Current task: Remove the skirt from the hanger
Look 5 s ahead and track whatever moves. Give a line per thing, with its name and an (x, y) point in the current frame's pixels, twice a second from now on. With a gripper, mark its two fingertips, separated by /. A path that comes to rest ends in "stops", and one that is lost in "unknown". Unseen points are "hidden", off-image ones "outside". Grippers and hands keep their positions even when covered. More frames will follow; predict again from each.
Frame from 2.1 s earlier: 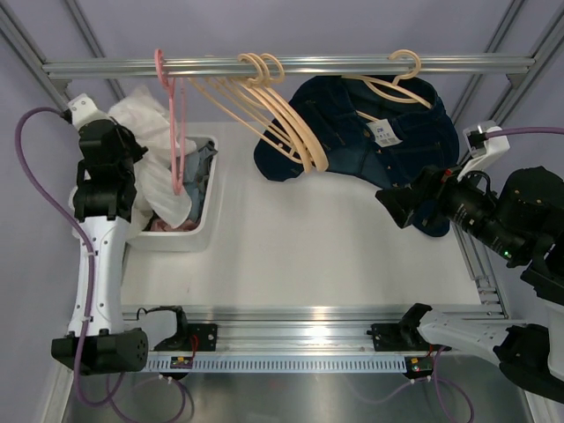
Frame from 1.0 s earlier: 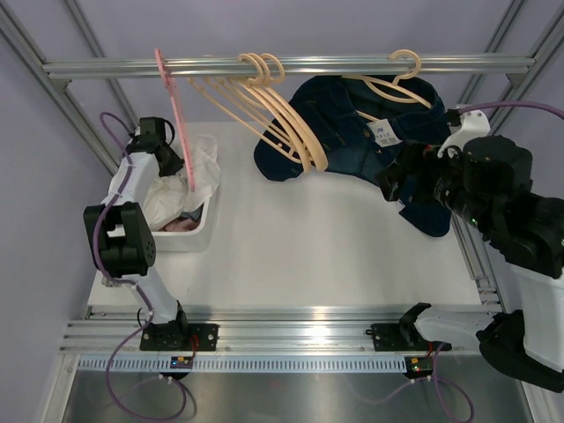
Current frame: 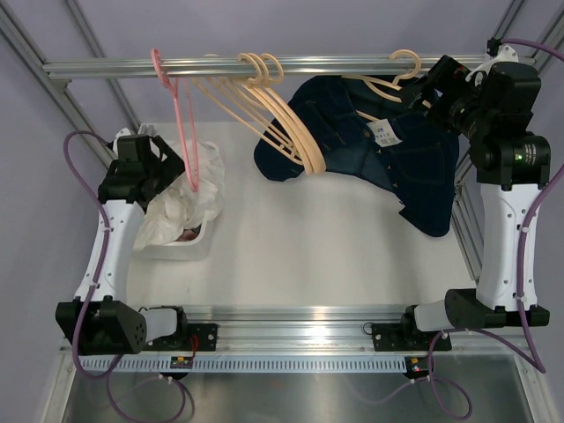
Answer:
dark blue denim skirt: (368, 141) (368, 141) (368, 141) (368, 141) (368, 141) (368, 141) (367, 141) (363, 143) (367, 163) (374, 166) (397, 159)
beige plastic hanger: (386, 90) (386, 90) (386, 90) (386, 90) (386, 90) (386, 90) (385, 90) (385, 92) (388, 93) (389, 92) (400, 87)
robot's left gripper: (159, 188)/(183, 166) (138, 188)/(161, 162) (126, 108)/(155, 86) (319, 116)/(356, 129) (336, 115)/(371, 136) (341, 132)/(372, 158) (341, 133)/(371, 161) (339, 135)/(369, 163) (332, 111)/(367, 138) (333, 110)/(368, 134) (344, 128)/(376, 153)
robot's right gripper: (402, 92)/(431, 109) (405, 93)/(436, 107) (405, 98)/(435, 112) (430, 99)/(459, 123) (428, 101)/(457, 119) (418, 120)/(455, 124) (412, 114)/(437, 109) (409, 111)/(421, 107) (405, 122)/(408, 120) (421, 115)/(426, 113) (430, 107)/(434, 104)

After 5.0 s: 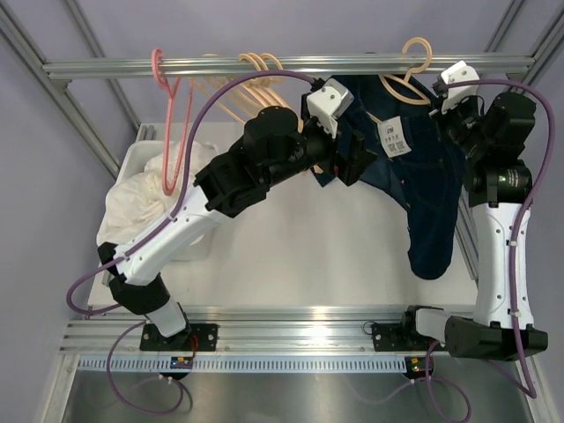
dark blue denim skirt: (399, 159) (396, 159) (383, 183) (375, 203) (371, 211) (367, 217) (344, 215) (314, 215) (301, 231) (307, 229) (308, 229)
beige plastic hanger: (401, 86) (399, 91) (391, 120) (383, 142) (377, 154) (372, 164) (347, 152) (322, 145) (337, 206) (342, 242) (344, 252)
robot's left gripper: (344, 129)/(376, 154) (347, 125)/(379, 150) (369, 119)/(403, 144) (374, 129)/(409, 153) (379, 124)/(414, 146) (393, 129)/(409, 138) (366, 127)/(369, 129) (333, 107)/(337, 109) (348, 99)/(350, 99) (313, 169)/(336, 185) (272, 169)/(296, 187)
robot's right gripper: (432, 104)/(436, 101) (430, 112)/(434, 110) (427, 145)/(431, 143) (410, 168)/(414, 166) (404, 174)/(407, 171) (400, 179)/(403, 177) (380, 185)/(408, 169) (367, 195)/(386, 182) (366, 200)/(389, 189) (351, 216)/(374, 231) (347, 232)/(357, 245)

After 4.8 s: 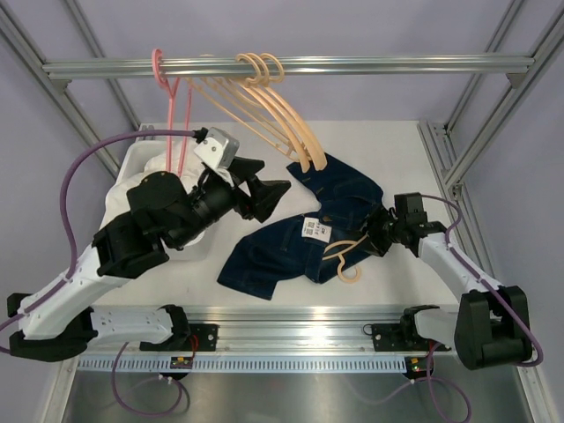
dark blue denim skirt: (308, 229) (308, 229) (303, 225) (326, 218) (334, 225) (334, 226) (336, 222) (329, 241) (326, 250) stops
beige plastic hanger: (344, 252) (344, 252) (339, 243) (355, 220) (362, 223) (361, 223) (354, 216) (348, 211) (353, 213) (356, 205) (361, 203)
robot's left gripper: (268, 165)/(292, 183) (277, 178)/(300, 195) (274, 183)/(297, 200) (288, 226)/(307, 254) (294, 249)/(310, 280) (303, 259)/(321, 293) (301, 249)/(315, 270) (299, 252)/(303, 257) (307, 257)/(311, 262) (311, 254)/(315, 258) (319, 251)/(324, 256)
robot's right gripper: (348, 234)/(359, 247) (347, 239)/(357, 252) (347, 235)/(347, 235) (368, 204)/(368, 204) (374, 216)/(374, 216) (371, 212)/(371, 212) (370, 206)/(370, 206) (367, 200)/(370, 203) (373, 194)/(386, 208) (382, 196)/(388, 206) (374, 193)/(379, 206)

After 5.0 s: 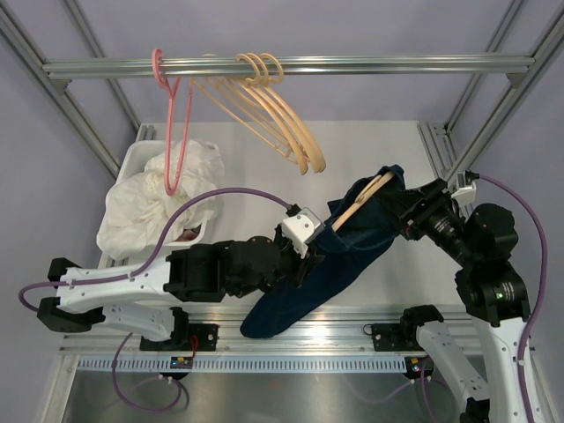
dark blue denim skirt: (329, 253) (330, 251) (339, 235) (348, 220) (348, 222) (344, 224) (344, 225) (344, 226) (336, 225) (327, 222) (334, 232)
beige plastic hanger: (361, 203) (365, 205) (371, 200) (377, 195) (383, 191) (388, 188) (388, 189) (388, 190) (378, 193) (367, 195) (363, 192)
robot's left gripper: (319, 251)/(323, 255) (324, 254)/(328, 259) (330, 258)/(334, 262) (312, 261)/(328, 280) (306, 274)/(316, 285) (277, 277)/(279, 279) (258, 282)/(268, 290) (242, 251)/(274, 276) (284, 253)/(308, 282) (270, 271)/(271, 271) (270, 288)/(271, 288)
robot's right gripper: (375, 193)/(379, 206) (370, 183)/(375, 196) (367, 188)/(368, 189) (378, 174)/(379, 177) (382, 168)/(383, 171) (397, 169)/(397, 172) (415, 145)/(415, 149) (398, 166)/(398, 169) (397, 161)/(397, 164) (390, 157)/(390, 160) (393, 152)/(392, 156)

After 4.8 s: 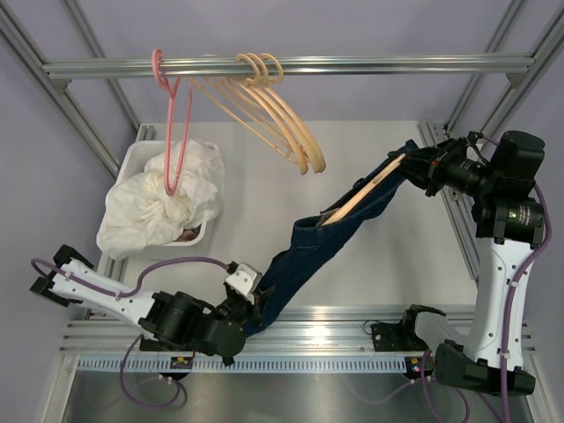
dark blue denim skirt: (326, 234) (352, 230) (372, 229) (361, 234) (351, 238) (348, 242) (346, 245) (344, 256) (339, 270) (331, 286) (321, 273)
beige plastic hanger: (361, 191) (366, 195) (367, 203) (362, 222) (357, 238) (354, 243) (353, 244) (351, 237) (346, 229) (340, 220) (344, 224)
robot's left gripper: (272, 285)/(272, 286) (263, 284)/(288, 306) (270, 246)/(305, 283) (326, 216)/(351, 266) (338, 239)/(342, 288) (351, 210)/(355, 261) (375, 223)/(376, 254) (378, 221)/(379, 239) (372, 212)/(375, 223) (357, 195)/(362, 202) (373, 169)/(377, 173)
robot's right gripper: (393, 153)/(392, 157) (404, 142)/(403, 145) (393, 156)/(394, 158) (374, 185)/(374, 187) (363, 183)/(364, 185) (361, 187)/(361, 188) (359, 187)/(359, 188) (359, 182)/(359, 184) (355, 179)/(360, 199) (383, 180)/(402, 192) (398, 215)/(426, 223)

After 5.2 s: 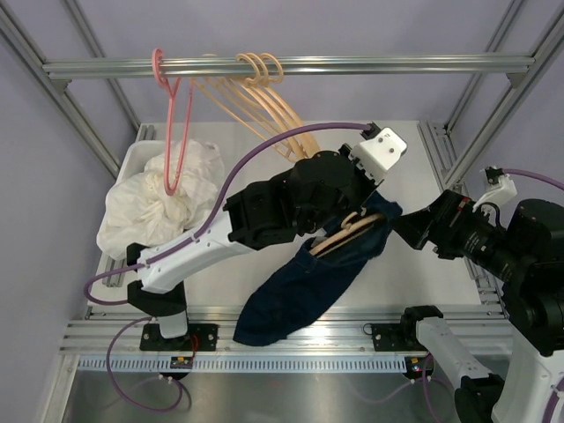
dark blue denim skirt: (317, 272) (332, 273) stops
beige plastic hanger: (347, 233) (353, 285) (354, 296) stops
robot's left gripper: (373, 169)/(376, 171) (340, 207)/(354, 230) (344, 265)/(348, 303) (362, 269)/(367, 298) (362, 268)/(371, 296) (351, 262)/(366, 288) (347, 263)/(363, 288) (352, 278)/(366, 303) (351, 276)/(365, 300) (353, 283)/(362, 297) (355, 282)/(363, 297)
robot's right gripper: (391, 220)/(417, 226) (374, 228)/(396, 247) (418, 186)/(443, 208) (424, 185)/(449, 205) (425, 189)/(451, 208) (424, 190)/(450, 208) (419, 192)/(445, 210) stops

